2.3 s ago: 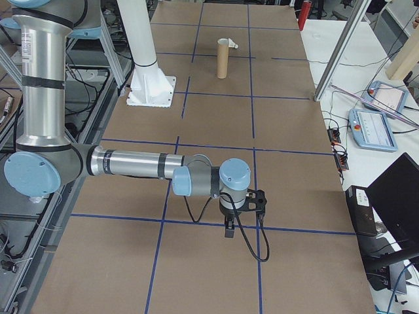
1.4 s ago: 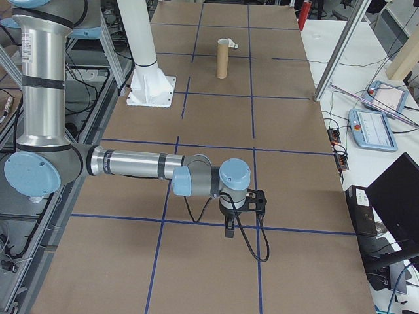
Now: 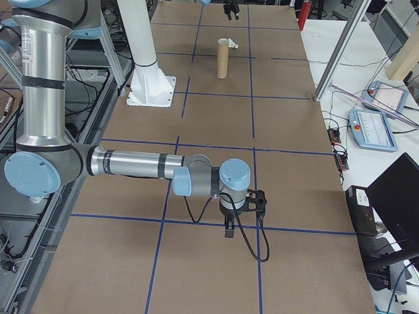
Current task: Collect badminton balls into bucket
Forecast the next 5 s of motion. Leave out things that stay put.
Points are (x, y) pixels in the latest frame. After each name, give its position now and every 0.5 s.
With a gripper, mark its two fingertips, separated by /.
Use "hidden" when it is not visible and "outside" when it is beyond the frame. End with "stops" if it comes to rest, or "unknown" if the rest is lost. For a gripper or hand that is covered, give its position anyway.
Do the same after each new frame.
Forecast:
white shuttlecock: (232, 44) (232, 44) (232, 44) (232, 44) (232, 44) (232, 43) (235, 36) (238, 26) (243, 13) (246, 5) (242, 9)
right black gripper (far arm): (230, 20)/(237, 20) (226, 29)/(235, 28) (223, 37)/(234, 35) (226, 40)/(235, 38) (228, 43)/(236, 41) (231, 41)/(234, 40) (234, 33)/(236, 33) (238, 26)/(240, 26) outside outside outside

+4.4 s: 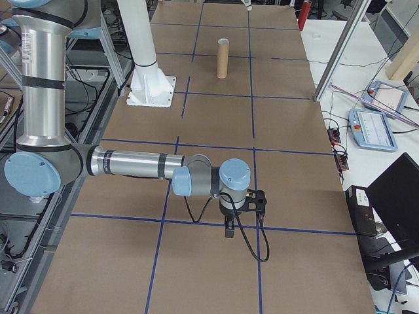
white shuttlecock: (247, 3) (243, 8) (239, 13) (235, 21) (233, 26) (231, 30) (229, 32) (227, 35) (224, 41) stops
right black gripper (far arm): outside outside (235, 14)/(237, 14) (231, 22)/(233, 21) (229, 27)/(231, 26) (227, 31)/(229, 30) (225, 33)/(227, 32) (223, 34)/(226, 33) (221, 36)/(225, 33) (225, 32)/(232, 27) (231, 27)/(239, 19)

